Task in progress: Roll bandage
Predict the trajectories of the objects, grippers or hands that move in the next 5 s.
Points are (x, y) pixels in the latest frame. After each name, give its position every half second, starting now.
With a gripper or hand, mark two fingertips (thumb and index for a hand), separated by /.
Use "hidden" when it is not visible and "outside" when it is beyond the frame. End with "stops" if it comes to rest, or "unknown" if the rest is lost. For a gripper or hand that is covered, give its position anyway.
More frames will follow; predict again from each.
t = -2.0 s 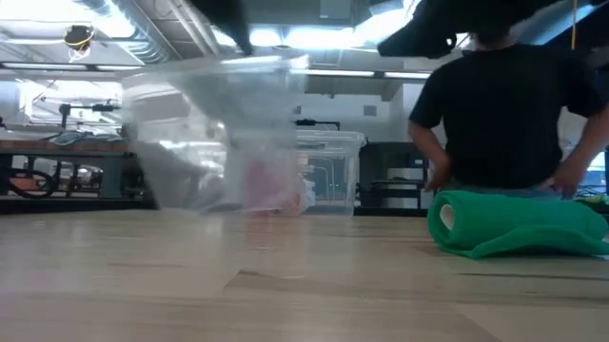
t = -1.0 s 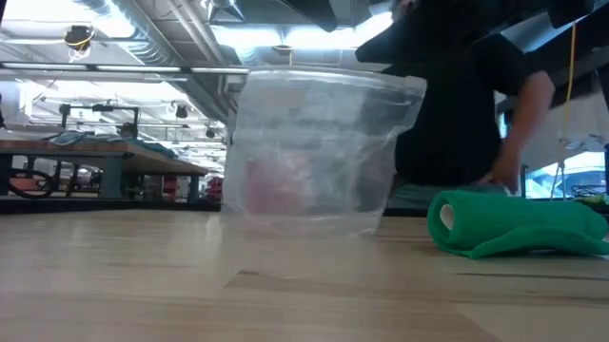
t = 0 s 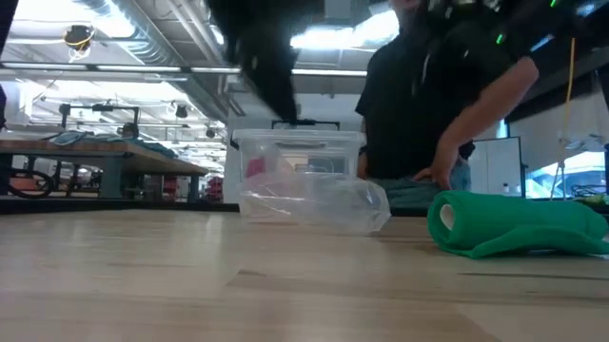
clear zip bag: (314, 202) (312, 203) (309, 203) (303, 209) (302, 201) (327, 202) (334, 202) (282, 200) (286, 203) (299, 203) (321, 202)
hand on the left: (364, 176)/(362, 183) outside outside outside (229, 181)/(219, 197) (227, 177)/(217, 188) (227, 172)/(218, 181) (234, 168)/(226, 182) (222, 170)/(212, 187) (210, 171)/(199, 191) (204, 172)/(192, 191)
robot's left gripper: (286, 118)/(293, 122) (293, 190)/(299, 196) (295, 195)/(301, 202) (300, 192)/(306, 199) (313, 184)/(320, 190) (312, 184)/(319, 190) (312, 185)/(319, 190) (312, 184)/(318, 190) (299, 175)/(303, 178) (312, 204)/(317, 210) (318, 200)/(323, 206)
robot's right gripper: (389, 126)/(387, 132) (372, 188)/(383, 207) (351, 199)/(364, 223) (342, 183)/(349, 205) (342, 193)/(353, 213) (325, 209)/(341, 232) (322, 197)/(334, 225) (323, 192)/(336, 218) (324, 193)/(337, 218) (315, 203)/(330, 229) (320, 210)/(329, 229)

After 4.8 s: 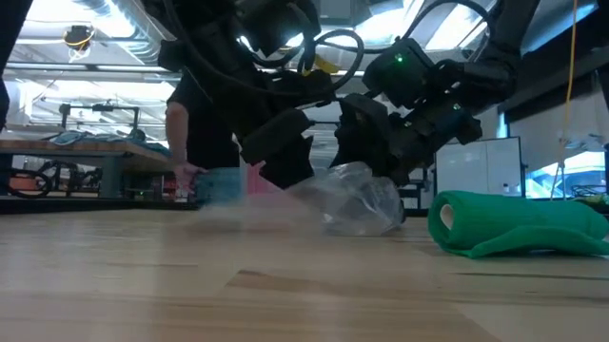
clear zip bag: (314, 202) (330, 202) (338, 193) (337, 158) (335, 151) (335, 154) (314, 144) (306, 138) stops
hand on the left: (204, 171)/(192, 191) (202, 173)/(190, 192) (195, 173)/(183, 192) (189, 172)/(175, 192) (183, 171)/(171, 194) (181, 171)/(170, 194) (188, 170)/(177, 193) (220, 168)/(209, 187) (214, 174)/(205, 190) (198, 181)/(193, 194) (165, 187)/(161, 199)
robot's left gripper: (318, 200)/(323, 206) (316, 196)/(320, 202) (289, 125)/(294, 124) (293, 101)/(299, 91) (305, 110)/(311, 97) (316, 101)/(316, 100) (299, 82)/(299, 82) (298, 77)/(298, 77) (298, 75)/(298, 75) (300, 73)/(300, 73) (301, 69)/(300, 69)
robot's right gripper: (314, 201)/(327, 227) (328, 224)/(329, 226) (332, 188)/(332, 189) (342, 116)/(342, 116) (340, 103)/(340, 103) (338, 99)/(338, 100) (370, 21)/(365, 37) (330, 59)/(330, 73) (320, 60)/(321, 71) (310, 68)/(309, 79) (307, 69)/(307, 70)

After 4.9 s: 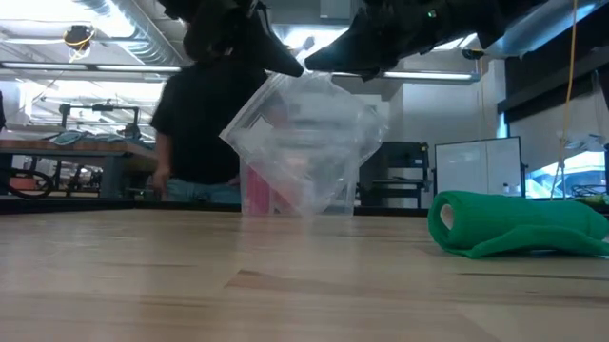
clear zip bag: (304, 137) (298, 135) (295, 133) (301, 136) (317, 134) (331, 109) (340, 94) (340, 104) (336, 111) (330, 116) (328, 118)
hand on the left: (167, 187)/(163, 199) (160, 185)/(155, 199) (171, 184)/(166, 196) (181, 177)/(176, 190) (167, 181)/(159, 193) (170, 182)/(164, 196) (192, 181)/(186, 197) (234, 172)/(232, 184) outside outside outside
robot's left gripper: (300, 71)/(300, 71) (302, 43)/(304, 40) (311, 54)/(313, 51) (309, 58)/(309, 58) (304, 65)/(305, 64) (285, 95)/(285, 95) (268, 112)/(268, 113) (272, 106)/(270, 105) (281, 56)/(279, 51) (294, 60)/(293, 56) (299, 71)/(297, 67)
robot's right gripper: (306, 68)/(306, 69) (309, 74)/(309, 74) (306, 66)/(306, 66) (306, 67)/(306, 67) (308, 58)/(308, 58) (316, 39)/(316, 39) (331, 27)/(331, 27) (334, 37)/(334, 37) (338, 40)/(338, 40) (332, 46)/(332, 46) (331, 43)/(331, 43)

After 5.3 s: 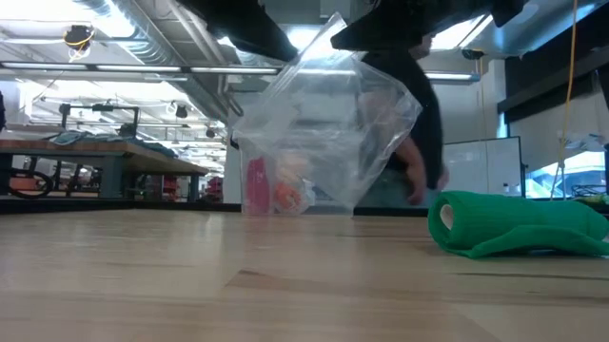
clear zip bag: (329, 118) (325, 118) (328, 118) (326, 118) (322, 110) (301, 115) (280, 121) (274, 124) (271, 127) stops
hand on the left: (419, 191)/(412, 204) outside outside (580, 185)/(580, 200) (546, 181)/(540, 195) (510, 184)/(505, 194) (474, 187)/(469, 194) (455, 187)/(451, 195) (442, 187)/(438, 196) (417, 188)/(413, 197) (385, 190)/(380, 200)
hand on the right: (444, 178)/(439, 190) (465, 178)/(472, 193) (540, 185)/(550, 199) outside outside outside (526, 186)/(552, 198) (510, 186)/(532, 197) (489, 185)/(508, 195) (464, 184)/(478, 194) (439, 179)/(452, 188)
robot's left gripper: (296, 60)/(294, 56) (296, 66)/(294, 62) (294, 55)/(292, 50) (297, 63)/(294, 59) (296, 70)/(294, 68) (291, 93)/(291, 93) (264, 79)/(264, 79) stops
robot's right gripper: (332, 43)/(332, 43) (331, 42)/(331, 43) (332, 45)/(332, 45) (332, 44)/(332, 44) (330, 38)/(329, 38) (322, 47)/(322, 47) (326, 5)/(321, 13) (260, 62)/(258, 46) (267, 91)/(265, 83) (275, 103)/(275, 102) (273, 100)/(273, 99)

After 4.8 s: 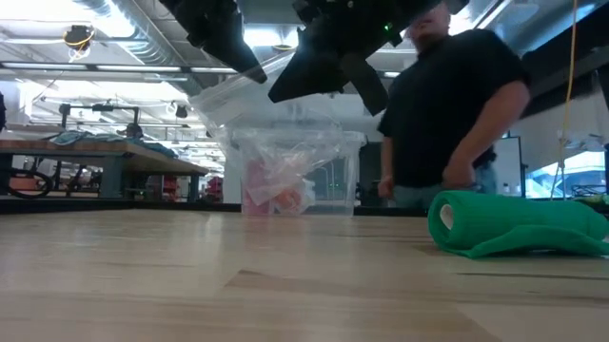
clear zip bag: (269, 128) (271, 125) (270, 127) (269, 129) (258, 129) (245, 127) (245, 129) (247, 133) (257, 150) (267, 166) (270, 170)
hand on the left: (392, 188)/(387, 199) (375, 192)/(369, 203) (392, 188)/(387, 201) (410, 185)/(406, 198) (420, 183)/(416, 197) (423, 181)/(419, 198) (419, 182)/(415, 197) stops
hand on the right: (444, 182)/(456, 192) (432, 173)/(447, 181) (457, 175)/(473, 185) (481, 177)/(499, 189) (498, 177)/(517, 191) (507, 177)/(527, 191) (500, 178)/(520, 191) (494, 179)/(514, 193) (497, 178)/(517, 193) (500, 178)/(520, 193) (489, 179)/(508, 193)
robot's left gripper: (264, 81)/(264, 81) (260, 83)/(260, 83) (259, 81)/(259, 81) (261, 80)/(261, 80) (264, 81)/(264, 81) (264, 82)/(264, 82) (265, 81)/(265, 81) (264, 83)/(264, 83) (261, 84)/(261, 84) (279, 108)/(279, 108) (290, 122)/(290, 122)
robot's right gripper: (273, 100)/(273, 100) (282, 108)/(282, 108) (296, 125)/(296, 124) (269, 63)/(267, 54) (266, 82)/(263, 69) (265, 72)/(262, 58) (272, 96)/(270, 81) (268, 106)/(266, 97) (276, 123)/(275, 122) (288, 156)/(288, 155) (285, 161)/(284, 161)

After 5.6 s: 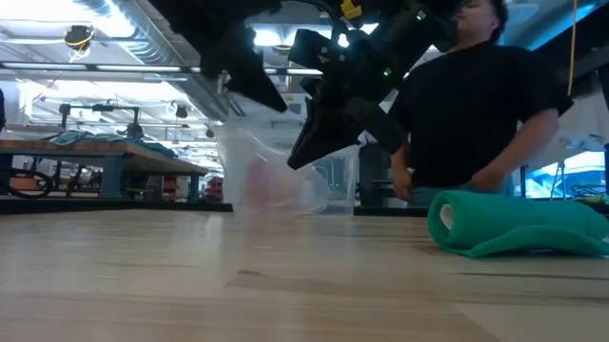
clear zip bag: (271, 171) (276, 171) (281, 171) (284, 172) (284, 173) (288, 172) stops
hand on the left: (410, 188)/(407, 201) (413, 189)/(410, 202) (416, 190)/(412, 202) (419, 189)/(415, 201) (423, 186)/(420, 198) (405, 185)/(402, 197) (373, 185)/(370, 197) (378, 185)/(375, 197) (409, 183)/(404, 197) (415, 183)/(410, 196) (420, 183)/(415, 195)
hand on the right: (472, 181)/(488, 193) (474, 183)/(490, 194) (477, 184)/(491, 194) (480, 183)/(497, 194) (483, 181)/(504, 194) (469, 181)/(490, 193) (440, 179)/(459, 191) (454, 180)/(471, 191) (501, 184)/(513, 193) outside outside
robot's left gripper: (283, 106)/(285, 109) (272, 105)/(270, 104) (269, 127)/(269, 132) (273, 129)/(273, 130) stops
robot's right gripper: (293, 166)/(293, 166) (294, 166)/(293, 166) (294, 166)/(293, 166) (293, 165)/(293, 165) (293, 174)/(292, 174) (297, 178)/(295, 172) (298, 146)/(296, 141) (418, 105)/(394, 110) (539, 185)/(486, 189) (573, 241)/(494, 233) (501, 233)/(453, 215)

